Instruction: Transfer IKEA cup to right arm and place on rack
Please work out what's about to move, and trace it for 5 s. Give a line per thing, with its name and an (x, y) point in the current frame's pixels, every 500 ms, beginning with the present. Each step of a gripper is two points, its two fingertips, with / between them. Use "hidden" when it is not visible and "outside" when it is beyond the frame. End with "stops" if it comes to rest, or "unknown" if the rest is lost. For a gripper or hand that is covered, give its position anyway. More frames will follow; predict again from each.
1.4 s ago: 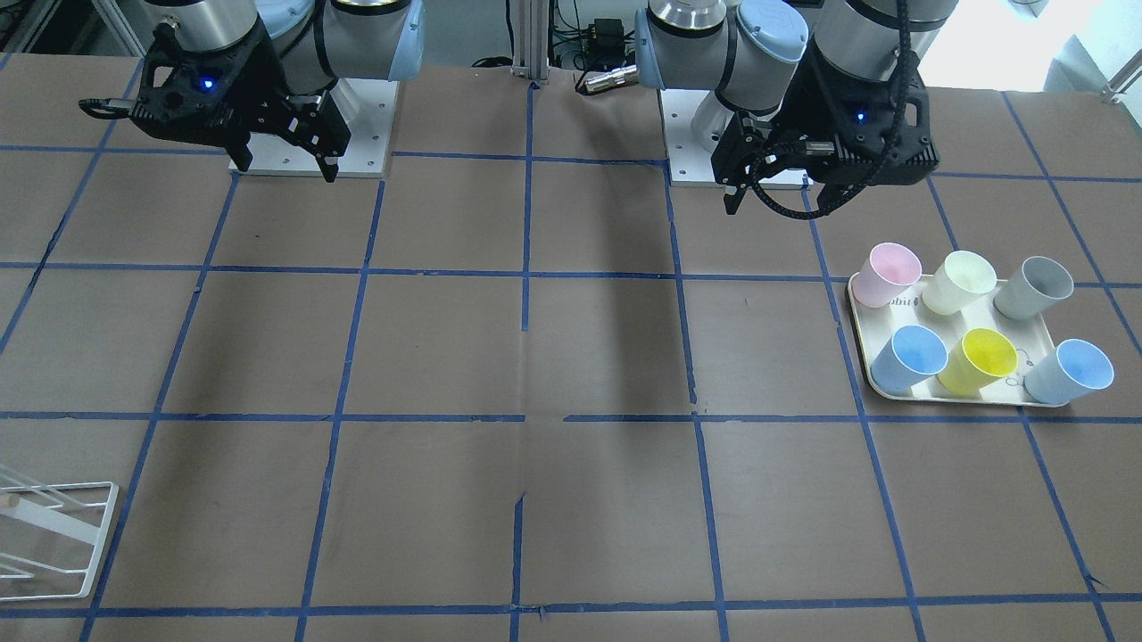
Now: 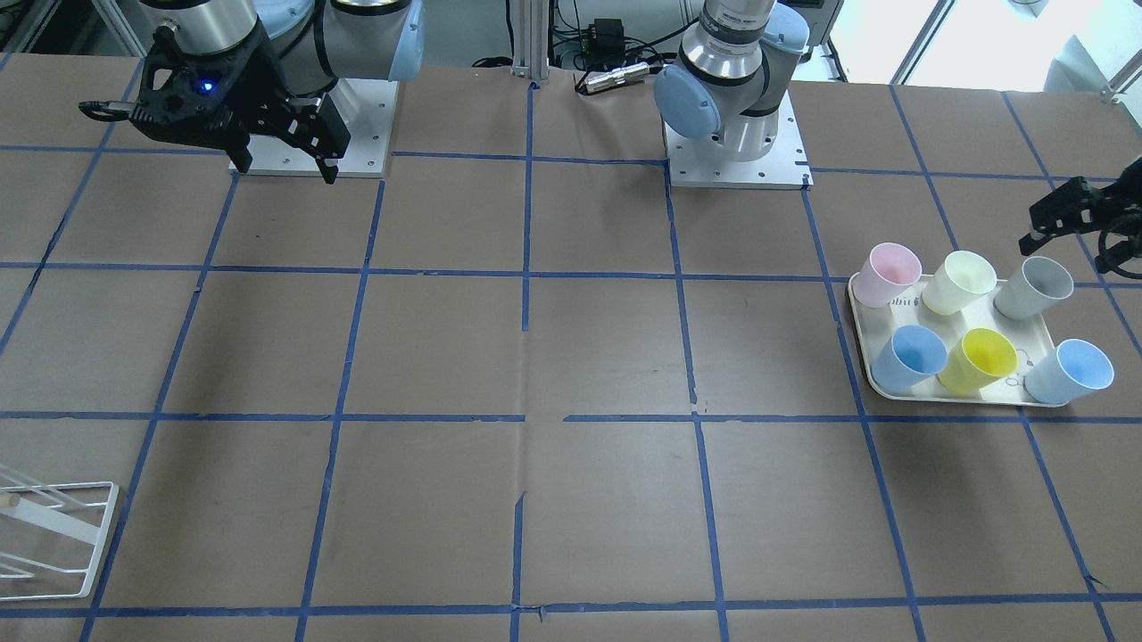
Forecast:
grey plastic cup: (1033, 287) (1033, 287) (1033, 287) (1033, 287) (1033, 287) (1032, 285) (1036, 281) (1048, 262) (1049, 234) (916, 200) (767, 160)
robot's left gripper: (1094, 266)/(1023, 251) (1140, 267)/(1080, 248) (1129, 278)/(1075, 260) (1104, 288)/(1049, 271) (1093, 291)/(1041, 275) (1073, 290)/(1046, 282) (1061, 284)/(1059, 283) (1099, 261)/(1097, 260) (1102, 235)/(1101, 234) (931, 210)/(930, 209) (762, 175)/(762, 173)
robot's right gripper: (329, 176)/(252, 166) (329, 176)/(252, 165) (367, 173)/(294, 171) (447, 139)/(386, 160) (496, 100)/(449, 138) (499, 118)/(468, 157) (504, 99)/(485, 144) (506, 63)/(502, 118) (503, 30)/(510, 108) (502, 43)/(510, 118) (501, 67)/(510, 132)

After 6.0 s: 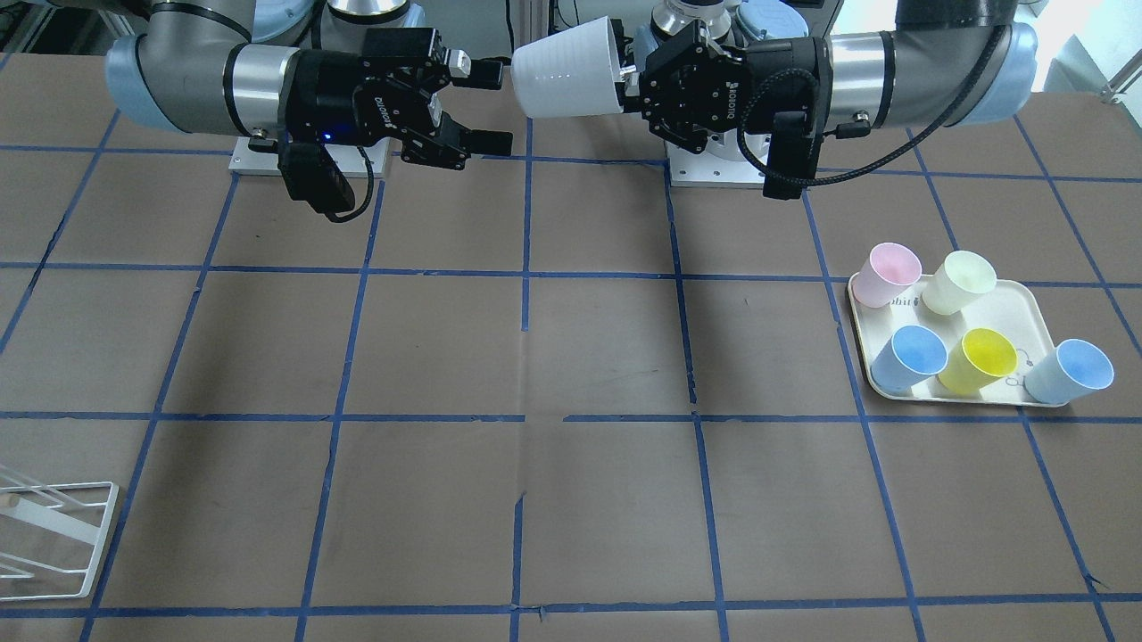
grey plastic cup: (567, 71) (563, 71) (559, 71) (555, 71) (554, 71) (553, 71) (554, 72) (556, 73) (541, 78) (495, 99) (415, 140)
robot's left gripper: (588, 101)/(587, 99) (581, 102)/(580, 100) (579, 101)/(579, 99) (579, 101)/(579, 99) (578, 101)/(578, 99) (578, 102)/(578, 99) (578, 102)/(578, 100) (579, 105)/(578, 102) (581, 117)/(578, 88) (605, 136)/(600, 63) (619, 164)/(604, 106)
robot's right gripper: (500, 81)/(510, 139) (503, 68)/(512, 123) (507, 59)/(516, 112) (513, 61)/(521, 106) (516, 52)/(524, 94) (518, 45)/(525, 85) (522, 49)/(528, 84) (523, 53)/(528, 85) (515, 52)/(521, 84) (454, 79)/(467, 111) (353, 129)/(361, 153)

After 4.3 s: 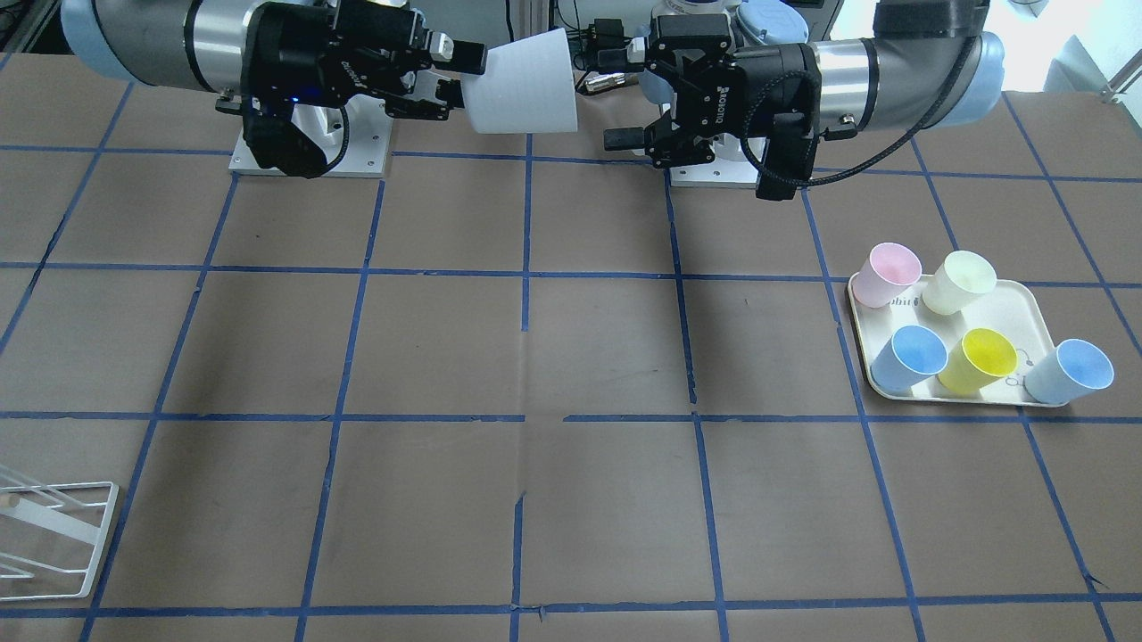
grey plastic cup: (521, 84) (451, 124) (340, 169) (221, 215) (129, 264) (57, 317) (3, 363) (3, 390) (2, 416) (9, 429) (18, 441)
robot's left gripper: (597, 134)/(592, 69) (611, 144)/(603, 78) (636, 213)/(603, 170) (672, 286)/(611, 259) (705, 287)/(625, 268) (787, 276)/(702, 270) (832, 242)/(748, 243) (827, 235)/(740, 235) stops
robot's right gripper: (484, 64)/(494, 97) (388, 113)/(401, 141) (313, 140)/(301, 159) (216, 190)/(176, 198) (125, 236)/(67, 241) (48, 287)/outside outside outside outside outside (11, 414)/outside

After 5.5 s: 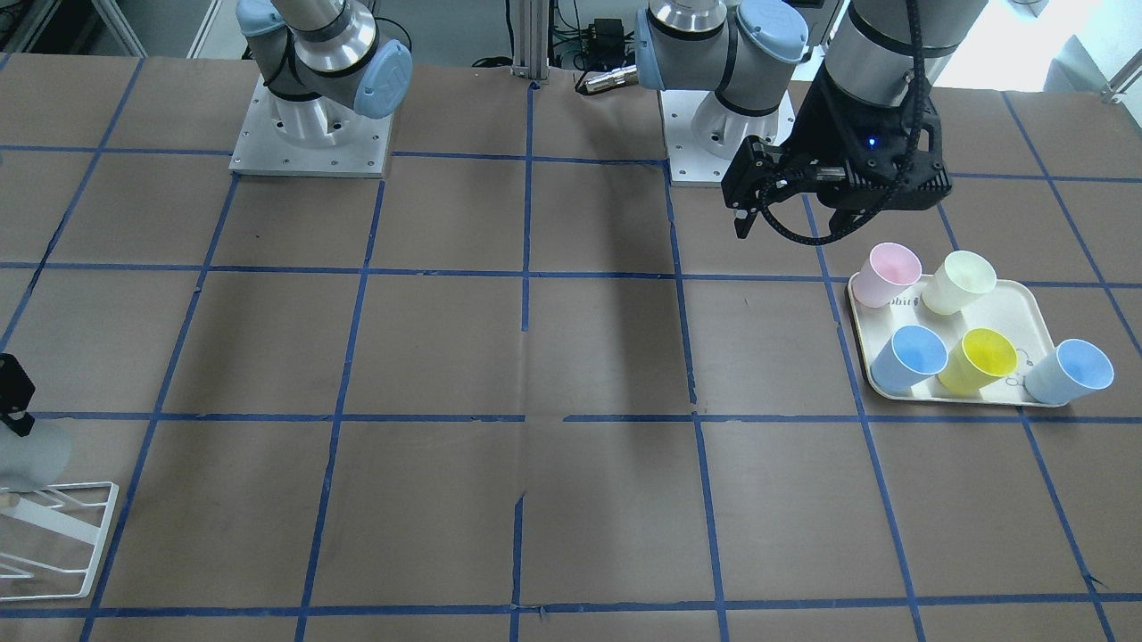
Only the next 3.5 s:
robot's right gripper: (25, 421)/outside (31, 421)/outside (27, 378)/outside (118, 270)/(37, 264) (266, 227)/(186, 219) (330, 209)/(249, 205) (322, 168)/(239, 161) (320, 165)/(237, 158)

